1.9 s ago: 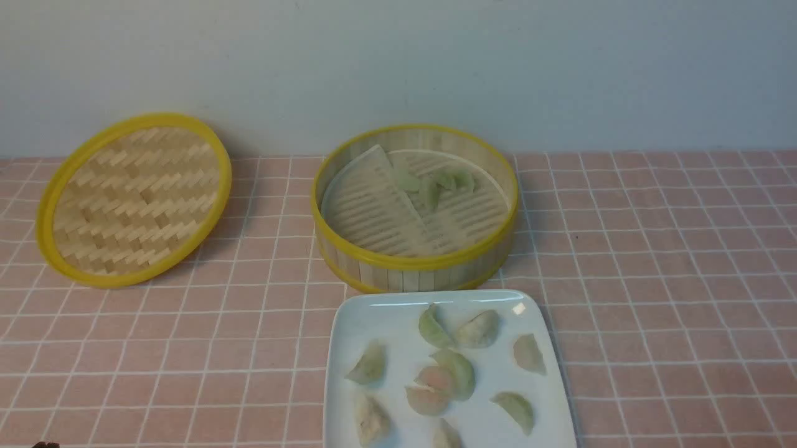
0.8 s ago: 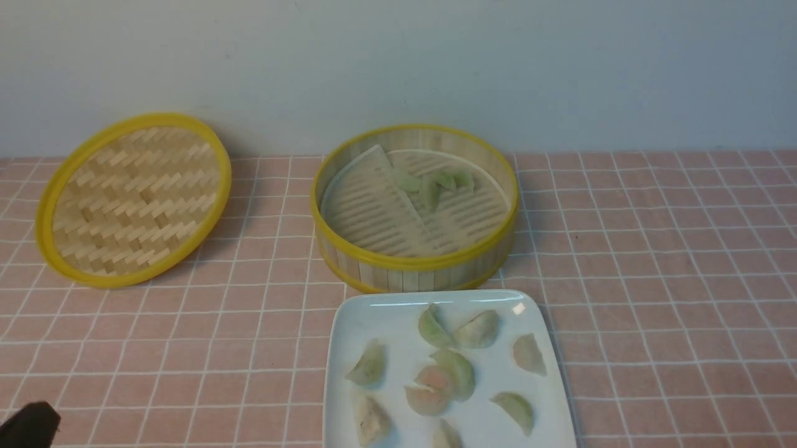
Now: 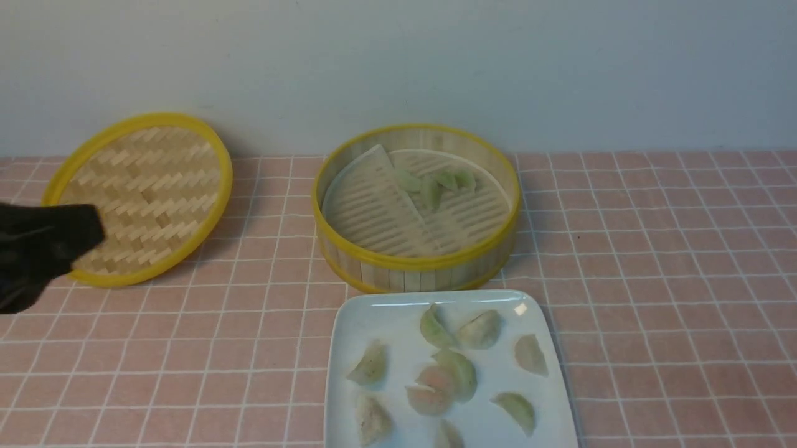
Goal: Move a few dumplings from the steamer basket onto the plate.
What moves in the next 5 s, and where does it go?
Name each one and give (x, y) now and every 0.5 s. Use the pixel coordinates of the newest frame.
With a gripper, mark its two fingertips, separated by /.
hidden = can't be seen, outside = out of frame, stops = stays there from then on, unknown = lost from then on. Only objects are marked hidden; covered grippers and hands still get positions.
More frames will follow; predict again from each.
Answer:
pale green dumpling: (406, 179) (406, 179) (406, 179) (406, 179) hidden (387, 190) (385, 106) (373, 273) (391, 370) stops
robot's left gripper: (87, 222)/(87, 222) (313, 190)/(313, 190) (371, 134)/(371, 134) (401, 160)/(408, 164) (392, 170)/(419, 185) (388, 182)/(402, 191) (398, 90)/(416, 96) (392, 288)/(412, 299) (407, 356)/(438, 377) (378, 246)/(382, 248) (253, 216)/(253, 216)
robot's right gripper: outside outside outside outside outside outside outside outside (795, 321)/(795, 321) (647, 195)/(647, 195) (485, 150)/(491, 147)

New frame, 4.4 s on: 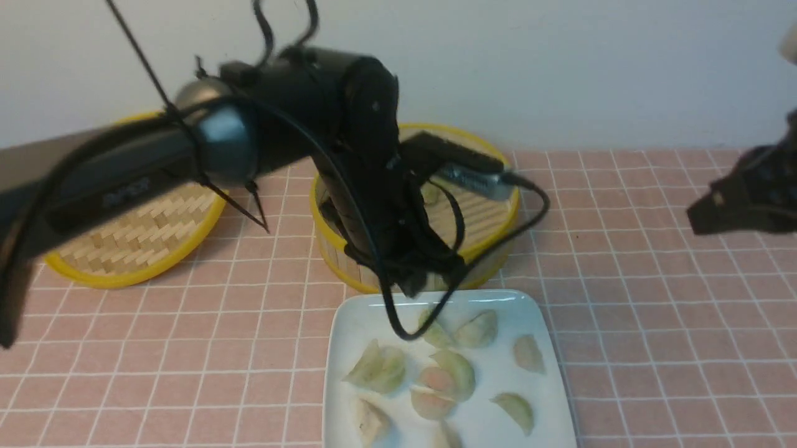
pale green dumpling: hidden hidden hidden (462, 179) (463, 156) (467, 154) (477, 231) (488, 309) (497, 371) stops
robot's left gripper: (400, 282)/(419, 293) (271, 209)/(271, 209) (173, 202)/(173, 202) (147, 195)/(147, 195) (145, 198)/(145, 198) (141, 208)/(141, 208) (142, 209)/(142, 209) (139, 217)/(139, 217) (174, 185)/(174, 185) (58, 168)/(58, 168) outside
robot's right gripper: (696, 223)/(696, 223) (501, 149)/(505, 148) (454, 176)/(474, 167) (461, 176)/(465, 174) (464, 132)/(465, 132) (483, 201)/(484, 200) (484, 356)/(500, 349) (607, 220)/(610, 219) outside outside outside

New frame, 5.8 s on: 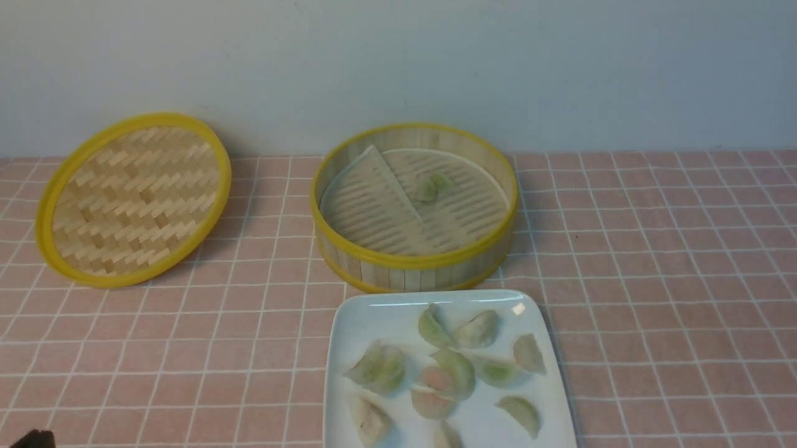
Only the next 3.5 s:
robot's left gripper: (45, 445)/(45, 445) outside stops

